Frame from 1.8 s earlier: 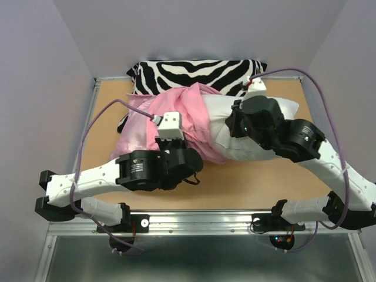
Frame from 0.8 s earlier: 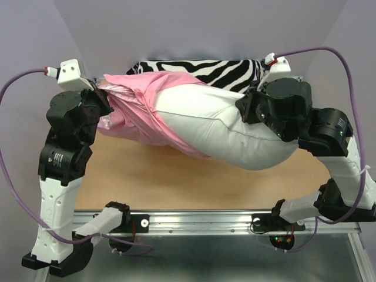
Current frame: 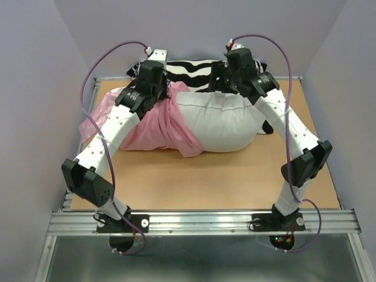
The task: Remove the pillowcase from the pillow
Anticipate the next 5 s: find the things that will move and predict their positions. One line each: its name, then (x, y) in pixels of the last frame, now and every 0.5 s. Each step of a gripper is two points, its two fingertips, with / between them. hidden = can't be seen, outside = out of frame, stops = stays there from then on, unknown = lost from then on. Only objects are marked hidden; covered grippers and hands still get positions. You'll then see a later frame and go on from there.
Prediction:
white pillow: (197, 121) (196, 118) (195, 115) (193, 110) (194, 109) (196, 107) (194, 121) (181, 139) (183, 139) (192, 132) (207, 121)
pink pillowcase: (144, 122) (147, 119) (150, 116) (149, 107) (148, 103) (142, 99) (135, 109) (124, 125) (120, 127) (127, 139) (140, 158)
robot's left gripper: (163, 89)/(163, 89) (163, 83)/(163, 83) (164, 82)/(175, 82) (159, 90)/(180, 91) (169, 119)/(187, 119) (152, 110)/(152, 110) (124, 110)/(124, 110) (142, 117)/(142, 117) (153, 124)/(153, 124) (153, 120)/(163, 119) (153, 110)/(169, 108)
robot's right gripper: (210, 86)/(226, 86) (225, 107)/(245, 106) (212, 111)/(226, 111) (215, 100)/(215, 100) (216, 101)/(217, 101) (223, 92)/(224, 92) (257, 71)/(258, 71) (241, 103)/(252, 105) (178, 160)/(197, 149) (195, 146)/(195, 146) (200, 110)/(200, 110)

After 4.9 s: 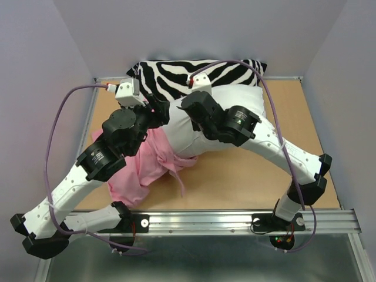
white pillow: (205, 122) (212, 120) (212, 119) (216, 119) (223, 121) (227, 120) (228, 118) (229, 118) (229, 111) (244, 102) (250, 113)
pink pillowcase: (140, 160) (139, 153) (137, 150) (140, 145) (154, 128) (160, 117) (160, 115) (163, 115) (161, 119) (145, 128) (130, 134)
robot's left gripper: (153, 104)/(169, 103) (166, 142)/(184, 140) (165, 156)/(185, 155) (164, 146)/(164, 146) (133, 121)/(133, 121) (154, 97)/(154, 97) (157, 90)/(157, 90) (158, 90)/(158, 90) (141, 94)/(141, 94) (99, 100)/(99, 100) (95, 100)/(95, 100)
robot's right gripper: (198, 113)/(198, 113) (204, 112)/(204, 112) (206, 110)/(206, 110) (211, 107)/(211, 107) (242, 91)/(242, 91) (236, 101)/(240, 101) (196, 102)/(216, 95) (196, 115)/(213, 108) (207, 108)/(207, 108) (258, 70)/(258, 70) (254, 81)/(254, 81)

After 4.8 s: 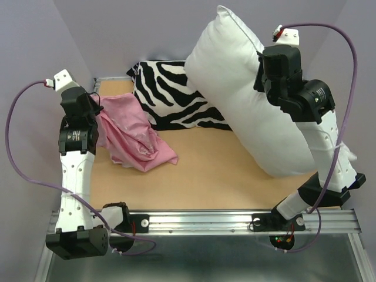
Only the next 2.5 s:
white pillow: (261, 102) (239, 125) (216, 148) (215, 147) (212, 142) (211, 139)
pink pillowcase: (131, 133) (128, 134) (125, 136) (124, 136) stops
robot's left gripper: (90, 101)/(90, 101) (100, 108)/(108, 103) (100, 102)/(113, 95) (136, 97)/(151, 96) (144, 109)/(165, 111) (141, 114)/(161, 116)
robot's right gripper: (263, 74)/(263, 74) (233, 101)/(233, 101) (221, 122)/(221, 122) (198, 119)/(214, 115) (222, 107)/(242, 106) (233, 123)/(253, 123)

